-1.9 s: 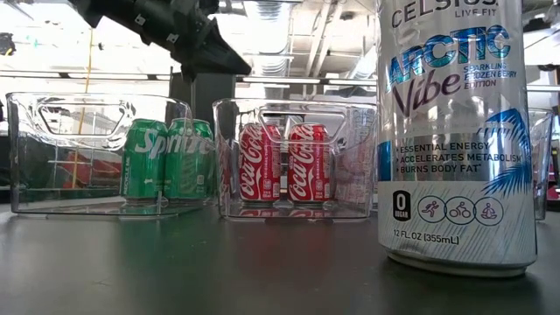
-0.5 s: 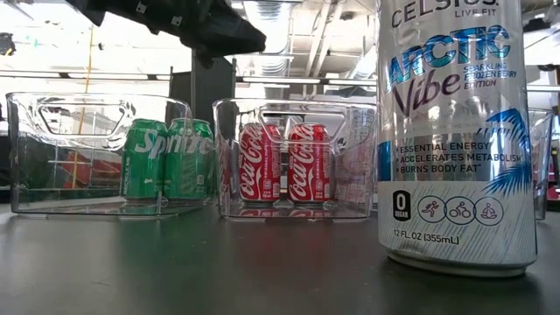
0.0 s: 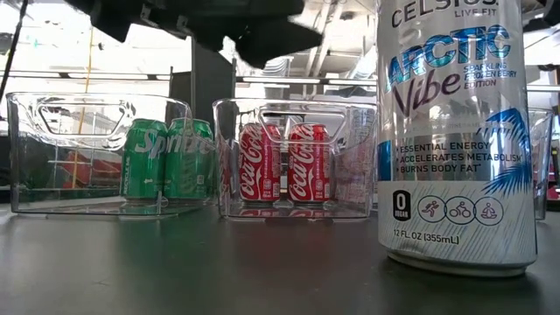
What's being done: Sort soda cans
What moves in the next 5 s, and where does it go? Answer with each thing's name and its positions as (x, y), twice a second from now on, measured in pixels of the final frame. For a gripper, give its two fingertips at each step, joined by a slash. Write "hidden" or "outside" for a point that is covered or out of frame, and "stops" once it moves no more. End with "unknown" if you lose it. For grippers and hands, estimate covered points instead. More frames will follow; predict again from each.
silver Celsius can: (454, 127) (454, 127) (454, 127) (454, 127) (454, 126) (450, 119) (436, 82) (422, 45) (410, 39) (401, 77) (396, 131)
left gripper: (304, 7)/(322, 39) (299, 32)/(326, 74) (285, 11)/(319, 64) (283, 16)/(317, 67) (283, 20)/(316, 69) (282, 24)/(316, 71) (281, 28)/(315, 74) (280, 33)/(314, 77) stops
right gripper: outside outside outside outside outside outside outside outside outside (388, 46)/(395, 54) (376, 104)/(385, 109)

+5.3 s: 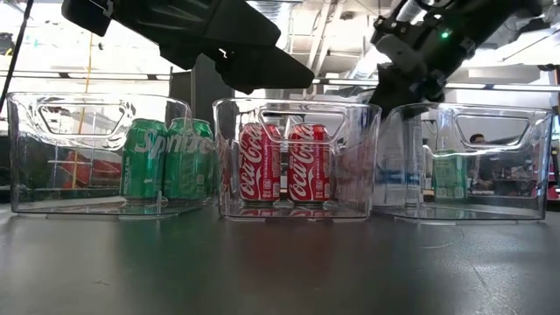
silver Celsius can: (392, 147) (385, 149) (380, 143) (375, 136) (375, 139) (379, 147) stops
left gripper: (280, 34)/(313, 78) (280, 34)/(313, 78) (279, 36)/(313, 79) (278, 37)/(312, 81) (277, 37)/(311, 81) (276, 35)/(310, 80) (276, 34)/(310, 80) (276, 34)/(310, 80) (278, 32)/(311, 77) (292, 19)/(320, 65) (306, 6)/(329, 53)
right gripper: (367, 117)/(378, 122) (359, 116)/(369, 120) (354, 111)/(366, 116) (350, 106)/(362, 111) (351, 106)/(363, 111) (355, 109)/(367, 114) (350, 102)/(364, 108) (344, 90)/(360, 95) (346, 73)/(363, 73) outside outside

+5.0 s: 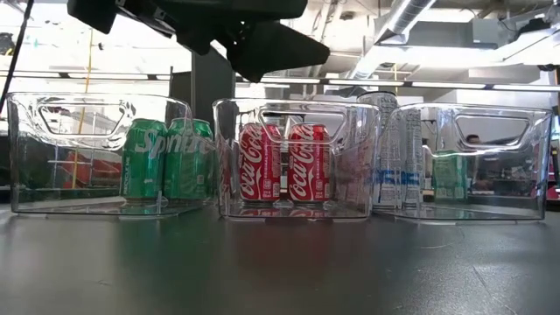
left gripper: (306, 6)/(329, 53) (341, 0)/(344, 38) (346, 10)/(338, 49) (349, 22)/(332, 61) (349, 31)/(330, 66) (349, 35)/(330, 68) (349, 33)/(331, 66) (348, 23)/(334, 61) (345, 14)/(334, 56) (339, 4)/(332, 49) (335, 1)/(331, 47)

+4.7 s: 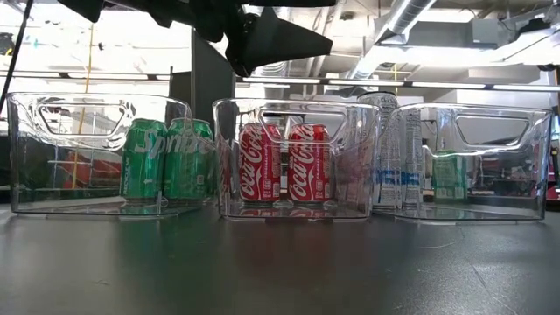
silver Celsius can: hidden hidden hidden hidden (444, 17) (474, 49) (445, 96) (419, 121) (417, 121) (417, 120) (424, 132)
left gripper: (336, 0)/(332, 46) (335, 1)/(331, 47) (332, 8)/(328, 53) (330, 11)/(326, 40) (331, 0)/(328, 9) outside outside outside outside outside outside
right gripper: outside outside outside outside outside outside (439, 82)/(450, 87) (410, 113)/(422, 116) (406, 113)/(419, 116) (407, 113)/(420, 116) (413, 123)/(426, 126)

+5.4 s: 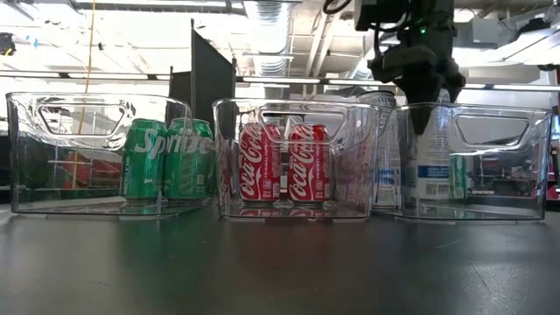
silver Celsius can: (431, 144) (426, 144) (426, 144) (428, 151) stops
right gripper: (418, 134)/(431, 136) (415, 136)/(428, 137) (415, 136)/(428, 137) (414, 134)/(429, 136) (418, 132)/(432, 134) (414, 119)/(430, 121) (409, 96)/(425, 100) (398, 74)/(414, 79) (385, 66)/(408, 64) (397, 96)/(426, 93) (406, 128)/(436, 126)

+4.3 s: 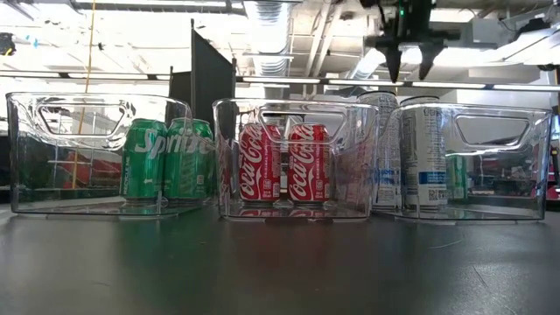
right gripper: (394, 83)/(422, 80) (402, 115)/(432, 113) (409, 139)/(438, 138) (410, 152)/(439, 152) (413, 151)/(442, 151) (416, 153)/(446, 153) (415, 165)/(446, 165) (415, 167)/(446, 167) (416, 171)/(449, 170) (418, 176)/(452, 174) (420, 180)/(454, 179)

